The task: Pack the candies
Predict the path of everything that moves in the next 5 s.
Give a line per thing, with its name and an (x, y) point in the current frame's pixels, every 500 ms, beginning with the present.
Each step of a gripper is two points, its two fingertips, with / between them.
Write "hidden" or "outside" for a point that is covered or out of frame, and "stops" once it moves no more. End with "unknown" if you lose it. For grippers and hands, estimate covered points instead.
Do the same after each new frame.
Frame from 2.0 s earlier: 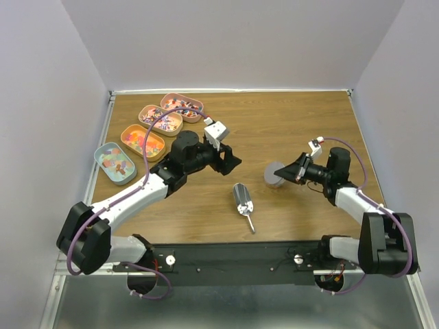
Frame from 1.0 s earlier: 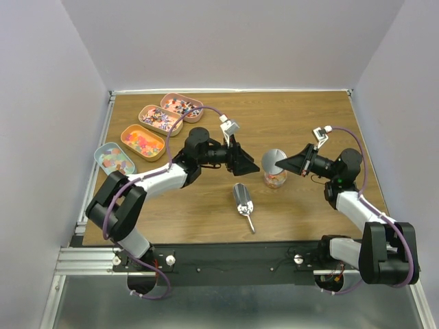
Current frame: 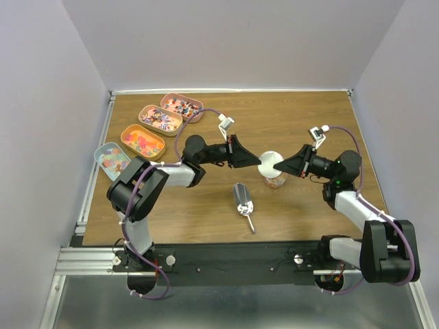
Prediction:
round silver lid: (271, 164) (272, 173) (259, 165) (264, 165) (261, 155) stops
robot's left gripper: (261, 161)/(261, 161) (261, 168)/(261, 168) (259, 163)/(259, 163) (261, 160)/(261, 160) (257, 153)/(257, 153) stops
robot's right gripper: (274, 165)/(274, 165) (273, 164)/(273, 165) (282, 149)/(295, 154) (282, 163)/(296, 169) (273, 160)/(280, 159) (263, 159)/(268, 156) (259, 158)/(264, 153) stops

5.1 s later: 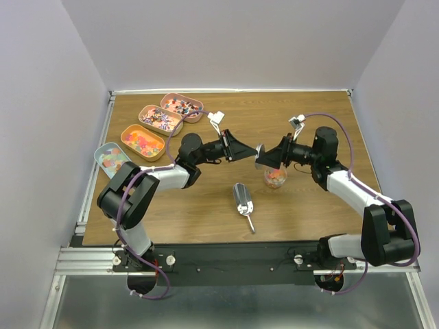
round silver lid: (260, 156) (262, 159) (268, 167) (274, 174) (279, 176) (278, 175) (276, 175) (276, 177) (275, 176) (267, 167) (259, 156)
clear candy jar: (275, 176) (275, 176) (275, 177) (274, 178) (275, 178) (275, 178) (274, 179) (274, 180) (273, 180) (266, 171) (258, 160)
robot's left gripper: (257, 150)/(257, 150) (253, 151)/(258, 151) (214, 118)/(233, 122) (169, 125)/(193, 129) (165, 127)/(189, 131) stops
robot's right gripper: (257, 159)/(262, 155) (259, 162)/(266, 159) (270, 161)/(284, 162) (266, 171)/(284, 170) (270, 175)/(289, 173) (269, 174)/(287, 172) (267, 175)/(286, 173) (267, 177)/(285, 175) (266, 177)/(284, 174) (259, 168)/(277, 165) (250, 157)/(267, 155)

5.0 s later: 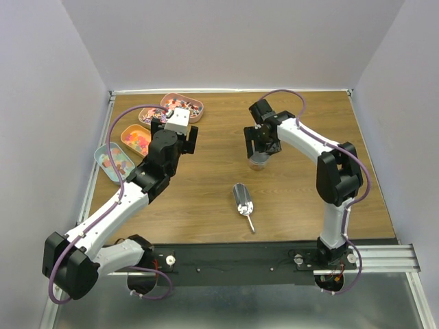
round silver lid: (259, 156) (257, 155) (257, 154) (257, 154) (257, 154) (257, 154) (257, 154) (256, 154) (255, 155) (253, 155) (249, 159)
clear candy jar: (258, 160) (257, 158) (257, 158) (257, 158) (257, 158) (257, 158) (257, 158) (256, 158) (255, 159) (253, 160) (249, 164)
metal scoop: (244, 204) (244, 204) (244, 204) (246, 203) (248, 202) (291, 175) (306, 159) stops
robot's left gripper: (165, 127)/(188, 132) (174, 130)/(197, 137) (182, 128)/(204, 137) (178, 125)/(200, 134) (177, 124)/(199, 133) (178, 124)/(201, 133) (206, 138)/(223, 152) (232, 151)/(243, 166) (237, 155)/(248, 171) stops
robot's right gripper: (250, 157)/(267, 155) (246, 156)/(267, 155) (249, 161)/(265, 159) (244, 196)/(253, 194) (253, 196)/(253, 196) (308, 166)/(308, 166) (308, 152)/(316, 153) (281, 141)/(292, 143) (262, 146)/(270, 148) (255, 151)/(262, 153) (252, 153)/(259, 156)

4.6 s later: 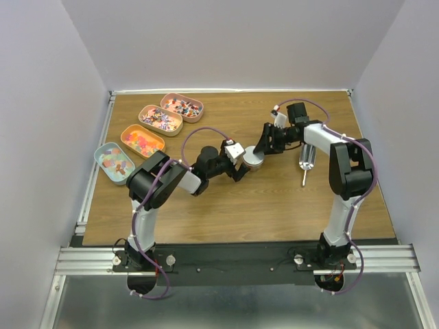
round silver lid: (253, 156) (248, 160) (242, 165) (241, 167) (238, 170) stops
clear candy jar: (253, 160) (248, 164) (242, 169) (241, 171) (238, 174) stops
robot's left gripper: (239, 152)/(250, 167) (238, 154)/(249, 169) (235, 162)/(246, 178) (232, 165)/(244, 180) (231, 169)/(243, 184) stops
robot's right gripper: (254, 152)/(261, 154) (251, 154)/(259, 156) (244, 162)/(250, 164) (243, 164)/(249, 166) (240, 168)/(246, 170) (239, 170)/(245, 172) (241, 166)/(248, 167) (243, 162)/(244, 162) (240, 165)/(242, 165) (239, 164)/(240, 164) (246, 174)/(247, 174)

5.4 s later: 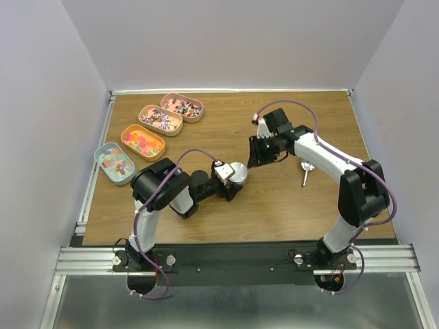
robot's right gripper: (248, 167)/(254, 166) (240, 160)/(245, 158) (238, 165)/(241, 163) (239, 166)/(241, 165) (249, 191)/(250, 191) (250, 161)/(257, 160) (241, 161)/(246, 160) (240, 165)/(242, 164) (246, 194)/(246, 194) (248, 173)/(254, 173) (241, 163)/(245, 162)

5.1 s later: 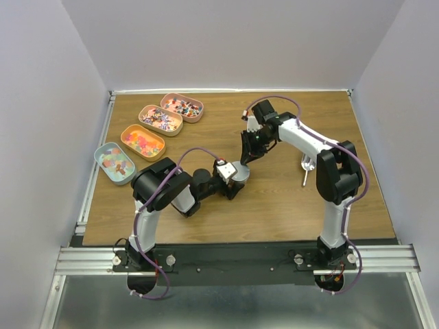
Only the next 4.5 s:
robot's left gripper: (233, 169)/(244, 184) (233, 170)/(244, 184) (233, 168)/(244, 183) (233, 168)/(244, 183) (233, 168)/(244, 183) (233, 169)/(244, 183) (232, 167)/(244, 181) (229, 164)/(243, 178) (227, 167)/(241, 181) (215, 167)/(231, 180)
robot's right gripper: (241, 163)/(244, 163) (248, 171)/(248, 171) (246, 185)/(246, 185) (242, 158)/(247, 158) (241, 163)/(244, 163) (248, 169)/(248, 169) (250, 174)/(255, 174) (255, 164)/(268, 164) (241, 166)/(253, 166) (261, 146)/(277, 147)

